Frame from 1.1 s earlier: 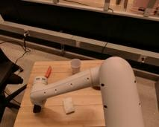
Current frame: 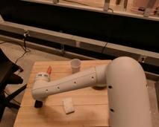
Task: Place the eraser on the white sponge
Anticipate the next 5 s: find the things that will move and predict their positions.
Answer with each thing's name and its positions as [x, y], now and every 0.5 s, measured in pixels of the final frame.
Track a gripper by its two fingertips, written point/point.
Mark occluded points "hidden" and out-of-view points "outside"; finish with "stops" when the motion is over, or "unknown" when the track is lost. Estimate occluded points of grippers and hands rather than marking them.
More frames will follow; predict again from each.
black eraser: [39, 104] [40, 102] [42, 101] [43, 100] [45, 99] [46, 98] [48, 97] [49, 96] [51, 95] [52, 95] [53, 95]
robot's right gripper: [40, 100]/[39, 100] [42, 98]/[41, 98] [45, 96]/[44, 96] [46, 95]/[45, 95] [48, 94]/[47, 94] [49, 94]/[49, 93] [51, 93]/[50, 92] [52, 93]/[51, 92] [53, 92]/[53, 91] [55, 92]/[54, 91] [57, 92]/[56, 92]

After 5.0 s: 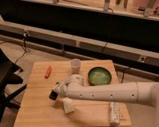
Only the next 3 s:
black eraser: [53, 95] [55, 96] [55, 97] [58, 99] [60, 100] [61, 102] [62, 104]
robot's right gripper: [57, 92]/[56, 92] [58, 93]/[57, 92] [59, 94]/[58, 93] [60, 96]/[60, 95] [63, 99]/[63, 98] [66, 103]/[64, 100] [69, 107]/[60, 96]

